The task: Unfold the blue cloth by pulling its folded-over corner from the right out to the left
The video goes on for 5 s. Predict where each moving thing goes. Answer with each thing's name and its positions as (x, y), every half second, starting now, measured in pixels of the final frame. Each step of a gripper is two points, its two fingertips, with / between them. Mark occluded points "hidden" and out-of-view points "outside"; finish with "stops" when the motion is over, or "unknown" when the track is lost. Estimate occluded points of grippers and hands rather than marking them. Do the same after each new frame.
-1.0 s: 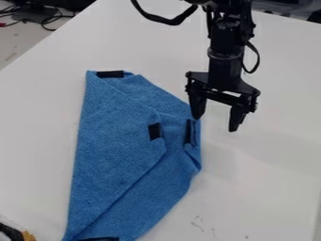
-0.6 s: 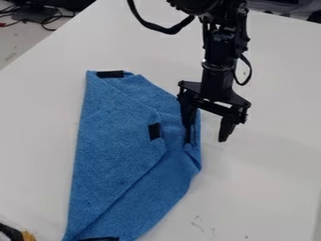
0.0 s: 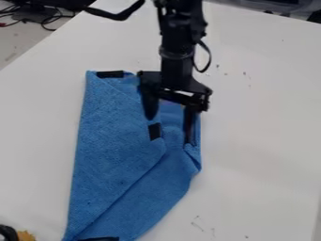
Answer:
blue cloth: (128, 155) (128, 155) (129, 155) (129, 155) (130, 155) (130, 155) (120, 154) (108, 154) (99, 152) (90, 150) (73, 146)
black robot gripper: (150, 119)/(187, 130) (137, 126)/(173, 135) (141, 129)/(170, 137) (149, 134)/(162, 138) (149, 130)/(155, 131) (141, 113)/(147, 115) (86, 115)/(92, 116) (30, 120)/(36, 121) (18, 125)/(24, 126) (7, 130)/(12, 131) outside

